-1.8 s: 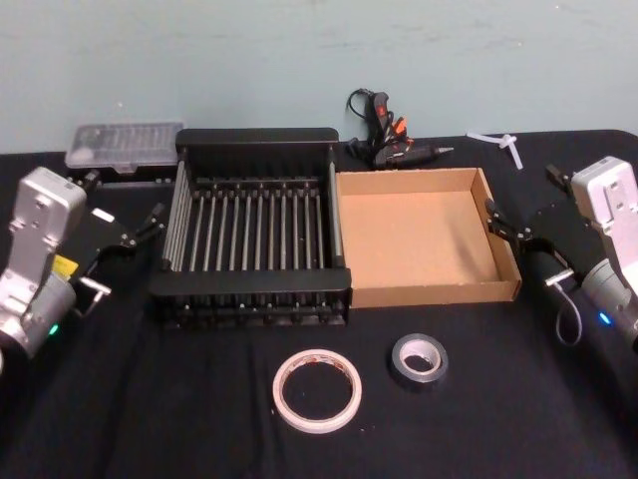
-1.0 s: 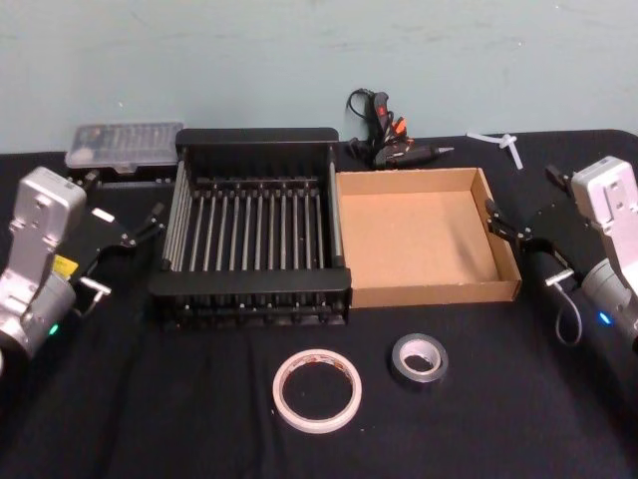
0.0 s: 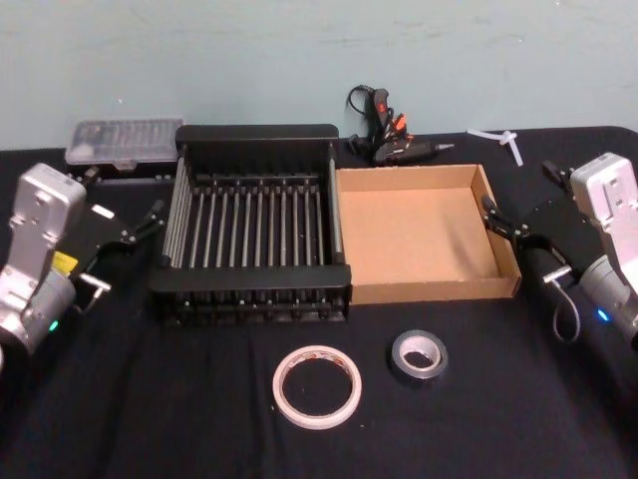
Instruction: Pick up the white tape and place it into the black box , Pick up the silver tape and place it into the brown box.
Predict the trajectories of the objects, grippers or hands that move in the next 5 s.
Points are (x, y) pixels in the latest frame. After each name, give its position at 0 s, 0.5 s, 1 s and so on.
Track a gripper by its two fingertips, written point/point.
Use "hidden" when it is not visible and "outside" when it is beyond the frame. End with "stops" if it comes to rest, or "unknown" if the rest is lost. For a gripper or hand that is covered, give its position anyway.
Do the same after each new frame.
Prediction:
robot's right gripper: (487, 192)/(544, 162) (489, 195)/(547, 166) (481, 218)/(539, 188) (460, 266)/(515, 235) (435, 323)/(486, 288) (423, 341)/(472, 306) (415, 343)/(463, 309) (414, 344)/(462, 311) (419, 340)/(456, 314) (432, 332)/(447, 322) (437, 329)/(444, 324)

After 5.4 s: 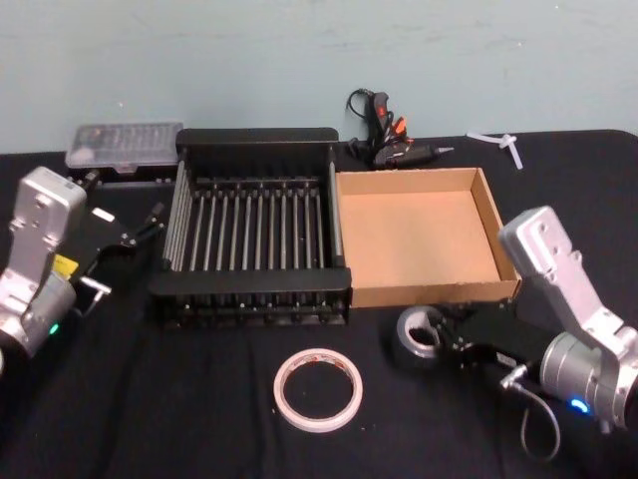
silver tape roll: (422, 334) (423, 257) (425, 204) (421, 200) (419, 206) (422, 211) (425, 216) stops
robot's right gripper: (432, 306)/(439, 301) (437, 230)/(445, 225) (438, 167)/(446, 162) (429, 179)/(436, 174) (429, 184)/(436, 179) (417, 187)/(444, 171) (407, 194)/(455, 165) (410, 190)/(461, 160) (423, 222)/(475, 191) (383, 297)/(430, 258) (346, 346)/(390, 305)

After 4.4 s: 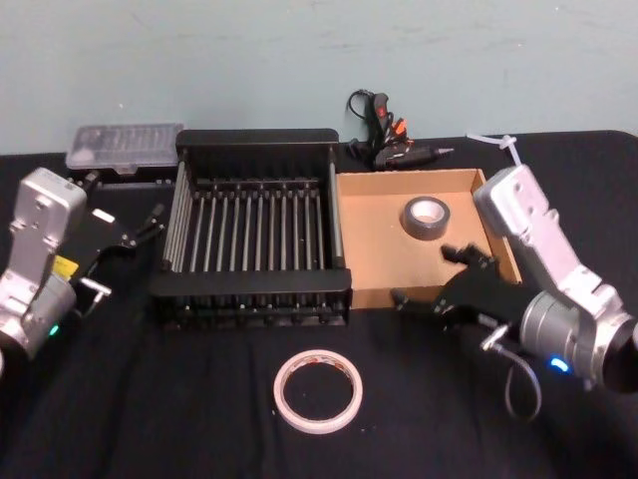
robot's right gripper: (393, 283)/(441, 245) (353, 338)/(398, 298) (323, 363)/(366, 320) (312, 377)/(354, 332) (310, 375)/(353, 329) (309, 380)/(352, 334) (307, 380)/(350, 336) (307, 382)/(350, 339) (307, 382)/(350, 340) (312, 376)/(344, 344) (324, 366)/(335, 355)

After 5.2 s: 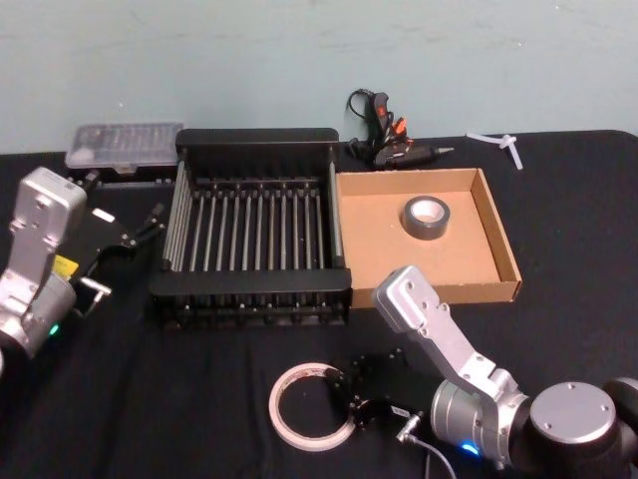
white tape roll: (314, 407) (313, 401) (312, 369) (309, 304) (300, 232) (281, 193) (266, 190) (263, 195) (266, 218) (267, 232) (267, 232)
robot's right gripper: (328, 364)/(334, 358) (328, 362)/(333, 357) (326, 325)/(331, 319) (326, 260)/(331, 254) (323, 185)/(328, 180) (302, 152)/(308, 148) (284, 157)/(289, 153) (283, 163)/(288, 160) (274, 167)/(292, 153) (263, 175)/(303, 146) (260, 178)/(306, 144)

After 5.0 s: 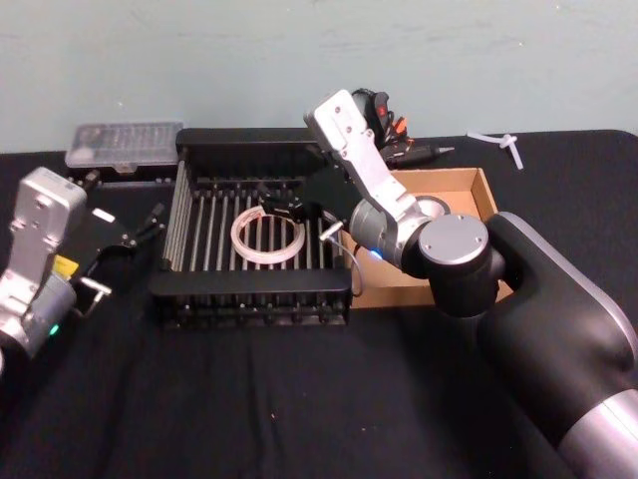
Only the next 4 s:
robot's right gripper: (260, 178)/(306, 144) (279, 170)/(327, 135) (355, 153)/(408, 123) (420, 176)/(474, 151) (434, 195)/(489, 174) stops

